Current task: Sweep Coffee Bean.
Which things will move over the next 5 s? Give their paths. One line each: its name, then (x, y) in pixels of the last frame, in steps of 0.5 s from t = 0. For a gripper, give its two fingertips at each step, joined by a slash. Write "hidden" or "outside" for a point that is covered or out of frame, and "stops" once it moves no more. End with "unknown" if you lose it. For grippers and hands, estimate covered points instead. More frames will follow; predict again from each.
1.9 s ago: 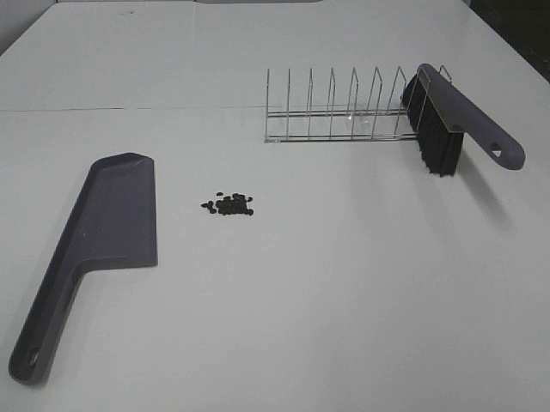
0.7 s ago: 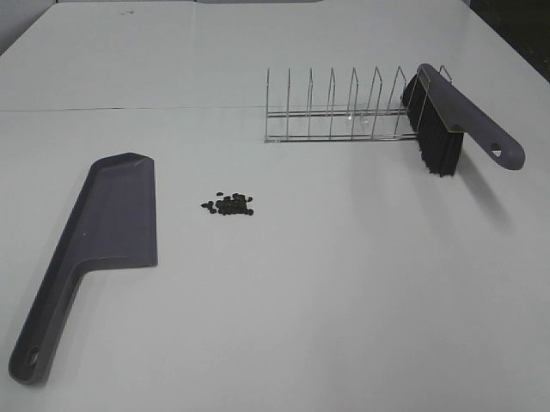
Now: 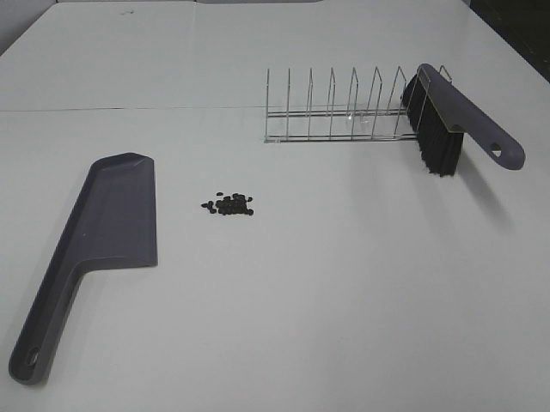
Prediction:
left gripper: outside outside outside outside outside (9, 270)/(80, 281) (21, 280)/(76, 289) (33, 291)/(72, 297) (41, 299)/(70, 303) stops

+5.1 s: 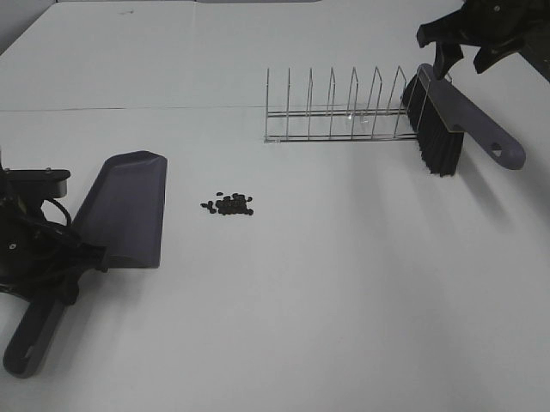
dark purple dustpan: (98, 245) (97, 245) (96, 245) (107, 237) (121, 224) (132, 217) (137, 221) (142, 228) (144, 232) (146, 234) (127, 235)
purple brush with black bristles: (454, 121) (462, 107) (474, 88) (469, 103) (458, 131) (422, 163) (335, 191) (269, 211) (217, 207) (220, 172) (329, 144)
pile of coffee beans: (229, 204) (229, 204) (229, 204) (229, 204) (229, 204) (229, 204) (229, 204) (223, 206) (172, 217) (152, 213) (135, 213)
left gripper: (41, 299)/(70, 303) (40, 299)/(69, 304) (39, 300)/(67, 304) (44, 287)/(71, 292) (50, 268)/(77, 276) (57, 257)/(82, 266) (62, 264)/(87, 272) (66, 273)/(92, 282) (68, 278)/(94, 288) (69, 281)/(95, 290) (59, 284)/(86, 291)
right gripper: (439, 79)/(479, 73) (440, 86)/(475, 80) (452, 78)/(481, 71) (443, 97)/(472, 88) (427, 125)/(456, 115) (387, 157)/(416, 147) (300, 183)/(326, 173) (236, 199)/(265, 190) (194, 192)/(223, 184) (199, 158)/(231, 149) (299, 131)/(333, 120)

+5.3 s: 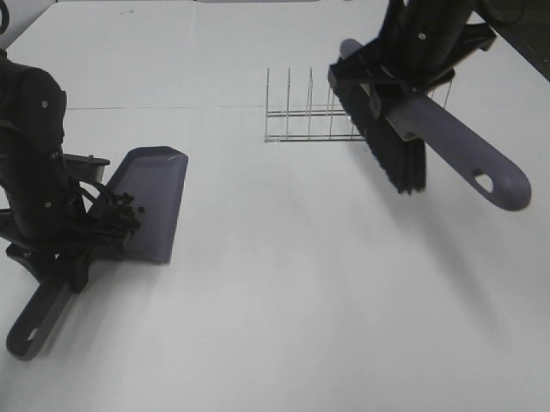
dark purple dustpan: (112, 235) (116, 241) (117, 241) (118, 240) (118, 240) (118, 240) (121, 240) (132, 225) (141, 215) stops
purple brush with black bristles: (418, 128) (449, 162) (432, 155) (415, 148) (406, 131) (405, 118) (402, 118) stops
pile of coffee beans: (123, 214) (126, 218) (126, 218) (126, 218) (126, 218) (127, 218) (128, 218) (134, 207) (140, 201) stops
left gripper: (50, 286)/(78, 292) (60, 295)/(90, 301) (61, 295)/(91, 301) (62, 295)/(92, 301) (62, 295)/(92, 300) (63, 296)/(93, 301) (66, 297)/(97, 301) (79, 282)/(110, 284) (85, 269)/(124, 270) (72, 270)/(126, 270) (34, 271)/(103, 280)
right gripper: (380, 114)/(415, 102) (414, 150)/(447, 139) (404, 143)/(435, 134) (394, 136)/(424, 129) (390, 119)/(420, 112) (390, 107)/(419, 101) (384, 87)/(436, 86) (394, 51)/(472, 48) (443, 106)/(514, 106) (498, 216)/(548, 227) outside

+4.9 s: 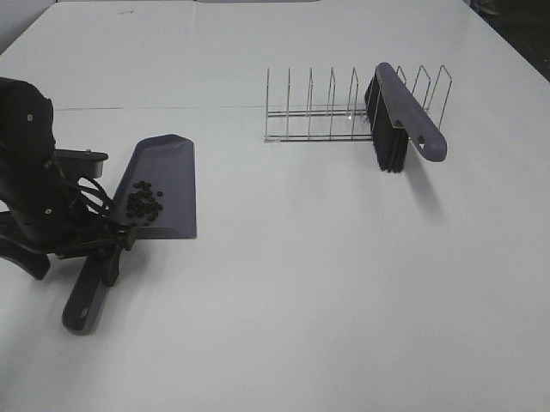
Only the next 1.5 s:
left gripper: (40, 278)/(110, 285) (0, 233)/(70, 254) outside outside

